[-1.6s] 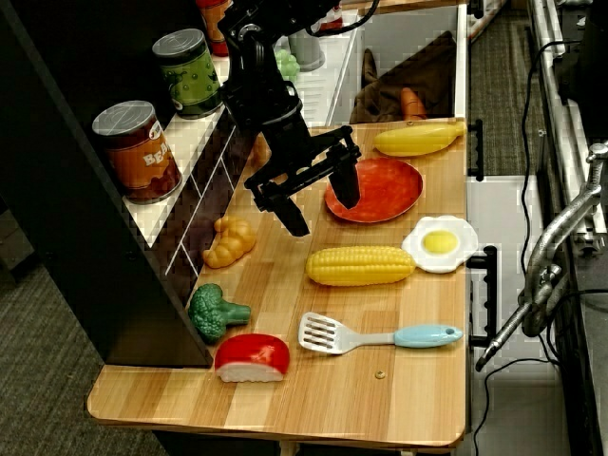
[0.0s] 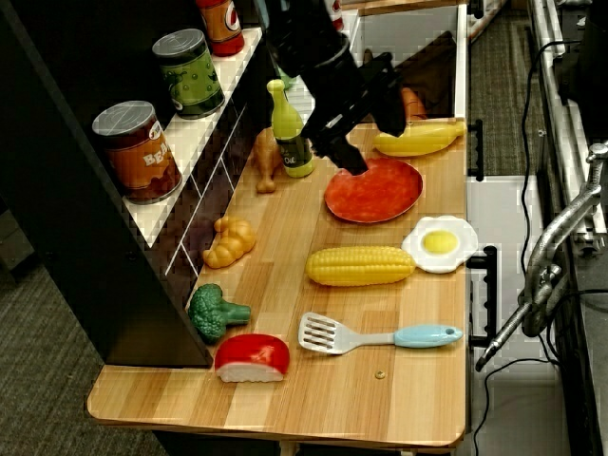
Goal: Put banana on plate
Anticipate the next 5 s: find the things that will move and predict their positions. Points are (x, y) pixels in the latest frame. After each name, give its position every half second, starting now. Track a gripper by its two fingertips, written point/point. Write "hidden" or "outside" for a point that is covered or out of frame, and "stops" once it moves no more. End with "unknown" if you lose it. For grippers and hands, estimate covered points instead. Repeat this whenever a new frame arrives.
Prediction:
yellow toy banana: (418, 140) (418, 140) (418, 140) (418, 140) (418, 140) (418, 140) (418, 140) (418, 146) (415, 143) (406, 127) (401, 117)
black robot gripper: (359, 171)/(395, 133) (411, 150)/(431, 110) (425, 138)/(441, 99) (429, 127)/(444, 90) (433, 127)/(443, 90) (434, 141)/(435, 100) (435, 156)/(427, 110) (440, 169)/(432, 126) (439, 171)/(431, 131) (429, 157)/(424, 118) (424, 149)/(419, 110)

